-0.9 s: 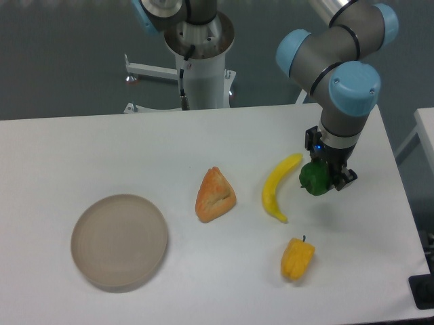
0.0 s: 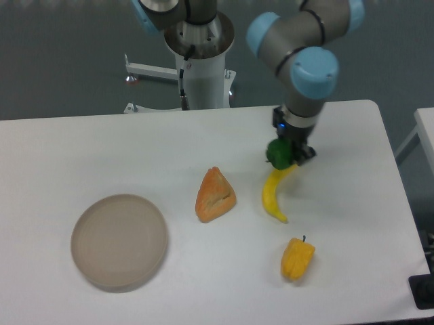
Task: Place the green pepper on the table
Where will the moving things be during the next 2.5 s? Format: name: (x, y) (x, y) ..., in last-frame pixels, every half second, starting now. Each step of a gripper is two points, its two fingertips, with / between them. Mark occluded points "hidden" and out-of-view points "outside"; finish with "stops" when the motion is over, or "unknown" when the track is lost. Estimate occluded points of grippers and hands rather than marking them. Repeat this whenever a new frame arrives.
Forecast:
green pepper: (283, 153) (232, 139) (224, 144) stops
robot gripper: (300, 164)/(280, 145) (243, 150)/(228, 133) (234, 156)/(219, 137) (270, 173)/(250, 146) (306, 189)/(281, 155) (325, 198)/(298, 160)

